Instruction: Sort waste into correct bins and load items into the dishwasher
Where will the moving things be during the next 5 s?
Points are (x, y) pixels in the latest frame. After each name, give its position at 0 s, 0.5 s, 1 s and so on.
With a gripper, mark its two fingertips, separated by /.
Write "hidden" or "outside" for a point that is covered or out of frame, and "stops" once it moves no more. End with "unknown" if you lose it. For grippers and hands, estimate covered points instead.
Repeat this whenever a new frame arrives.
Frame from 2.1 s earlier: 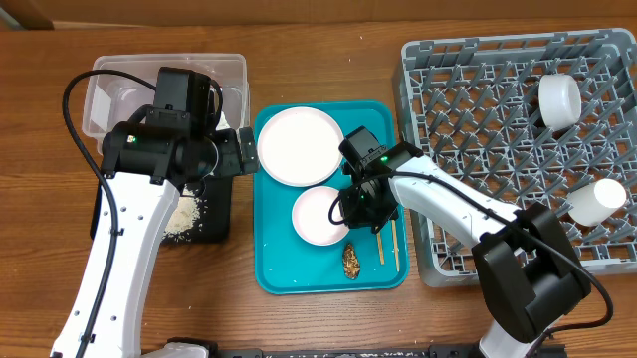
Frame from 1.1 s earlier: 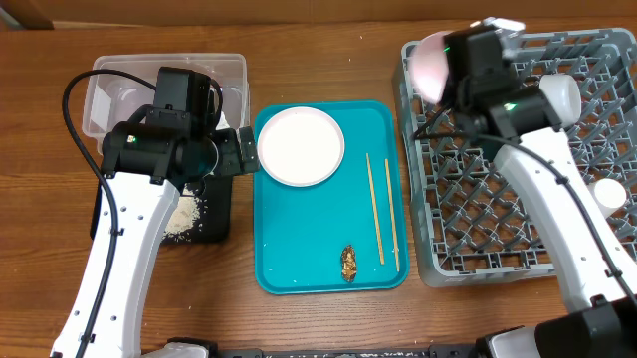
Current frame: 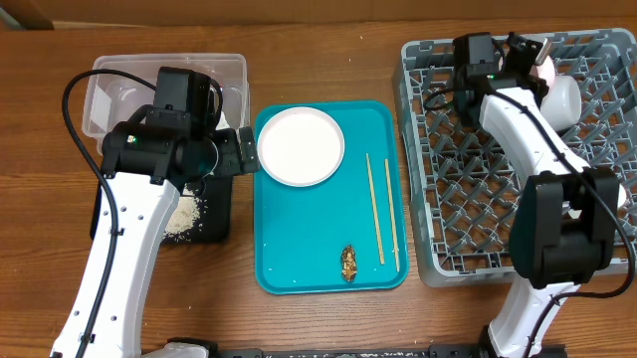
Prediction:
small pink bowl: (532, 74) (517, 87) hidden (479, 102) stops
brown food scrap: (349, 263) (349, 263) (349, 263) (349, 263) (349, 263) (348, 262) (332, 256) (313, 236) (200, 192) (149, 200) (138, 209)
robot's left gripper: (199, 166)/(252, 155) (199, 166)/(252, 155) (199, 166)/(252, 155) (199, 166)/(252, 155) (255, 204)/(306, 202) (314, 248)/(354, 261) (330, 255)/(336, 258) (312, 238)/(318, 239) (181, 185)/(186, 183) (140, 200)/(144, 197) (133, 216)/(153, 202)
robot's right gripper: (545, 96)/(545, 96) (530, 113)/(531, 113) (493, 111)/(524, 119) (434, 136)/(478, 146) (430, 160)/(482, 170) stops

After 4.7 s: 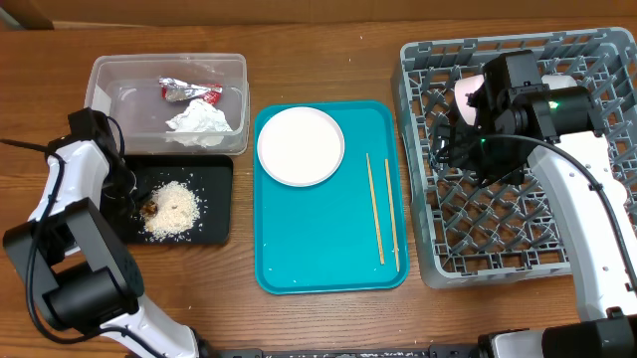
pale pink plate: (301, 146) (301, 146) (301, 146) (301, 146) (301, 146) (309, 165) (337, 137) (407, 68) (455, 62) (451, 77) (447, 88)
robot's left gripper: (142, 207)/(145, 205) (133, 218)/(154, 204) (143, 191)/(168, 174) (202, 197)/(237, 187) (206, 194)/(245, 185) stops
robot's right gripper: (432, 162)/(484, 171) (431, 161)/(484, 170) (405, 117)/(455, 121) (331, 140)/(372, 135) (331, 169)/(352, 168) (351, 175)/(352, 175) (375, 161)/(375, 161) (497, 66)/(497, 66) (497, 94)/(497, 94) (470, 105)/(493, 108) (455, 97)/(483, 102)

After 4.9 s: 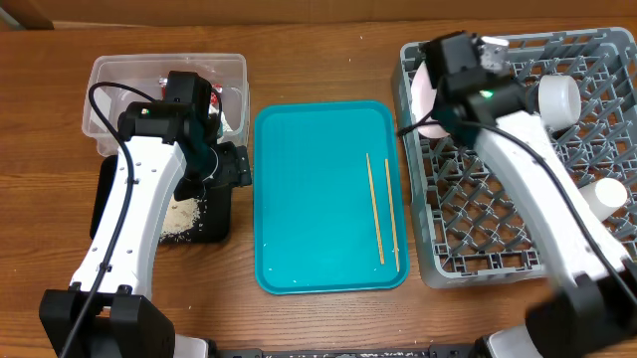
wooden chopstick: (374, 209) (374, 209) (374, 209) (372, 210) (370, 212) (406, 194) (448, 190) (442, 199) hidden hidden hidden
robot's right gripper: (466, 99)/(489, 104) (378, 163)/(406, 161) (356, 211)/(382, 208) (369, 218)/(376, 218) (372, 221)/(373, 221) (419, 200)/(419, 200) (450, 194)/(450, 194) (446, 203)/(448, 203) (439, 205)/(452, 203) (389, 162)/(415, 158) (373, 199)/(396, 195)

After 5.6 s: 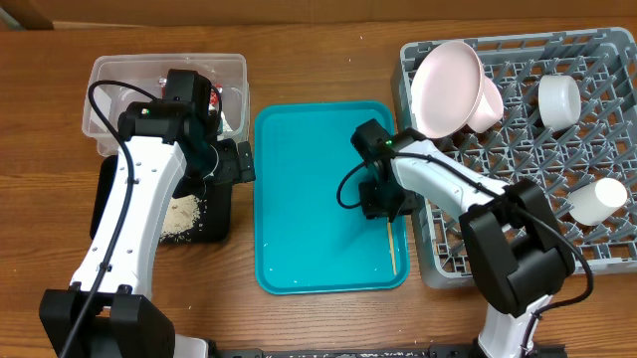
wooden chopstick: (388, 219) (392, 200) (396, 182) (411, 190) (426, 198) hidden hidden hidden hidden hidden hidden
robot's left gripper: (203, 188)/(250, 176) (203, 188)/(250, 176) (202, 188)/(251, 175) (202, 187)/(251, 174) (203, 186)/(251, 174) (203, 186)/(252, 173) (236, 181)/(286, 183) (213, 218)/(265, 218) (190, 215)/(248, 223) (178, 247)/(237, 256) (178, 250)/(237, 258)
robot's right gripper: (376, 216)/(392, 214) (379, 221)/(380, 221) (398, 174)/(398, 174) (457, 162)/(457, 162) (447, 174)/(451, 174) (438, 178)/(458, 177) (414, 166)/(455, 167) (428, 179)/(476, 185) (463, 177)/(521, 174) (483, 187)/(547, 185) (483, 188)/(547, 185)

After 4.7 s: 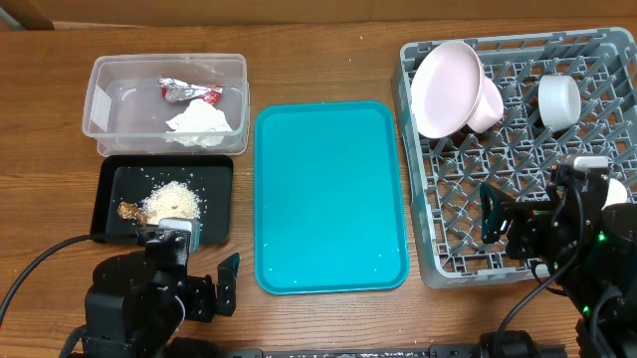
robot's left gripper: (178, 249)/(237, 258) (178, 250)/(237, 258) (178, 250)/(237, 258) (178, 250)/(237, 258) (178, 250)/(237, 258) (178, 250)/(237, 258) (178, 250)/(237, 258) (183, 218)/(240, 224) (173, 196)/(230, 202) (184, 210)/(236, 212) (184, 210)/(236, 212)
robot's right gripper: (483, 187)/(547, 185) (490, 193)/(555, 192) (491, 186)/(555, 182) (471, 194)/(529, 187) (458, 203)/(510, 199) stops

